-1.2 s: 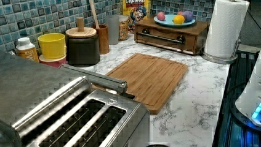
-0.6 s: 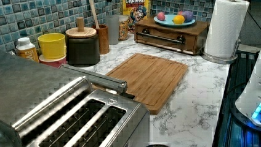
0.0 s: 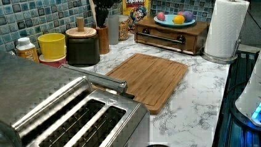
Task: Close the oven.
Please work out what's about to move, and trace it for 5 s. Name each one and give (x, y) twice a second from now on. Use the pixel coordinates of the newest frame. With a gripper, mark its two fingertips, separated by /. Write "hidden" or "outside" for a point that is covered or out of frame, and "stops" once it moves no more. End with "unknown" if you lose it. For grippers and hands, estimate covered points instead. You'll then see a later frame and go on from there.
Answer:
black robot gripper: (101, 25)/(99, 24) (109, 44)/(107, 42) (103, 56)/(101, 55) (98, 69)/(96, 68) (94, 74)/(92, 73) (94, 74)/(92, 73) (96, 72)/(94, 71) (100, 70)/(97, 68) (100, 65)/(97, 64) (95, 40)/(92, 39) (86, 34)/(84, 33)

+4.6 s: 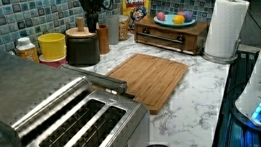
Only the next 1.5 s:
black robot gripper: (93, 33)/(91, 32) (84, 35)/(82, 34) (74, 48)/(72, 47) (70, 45)/(67, 44)

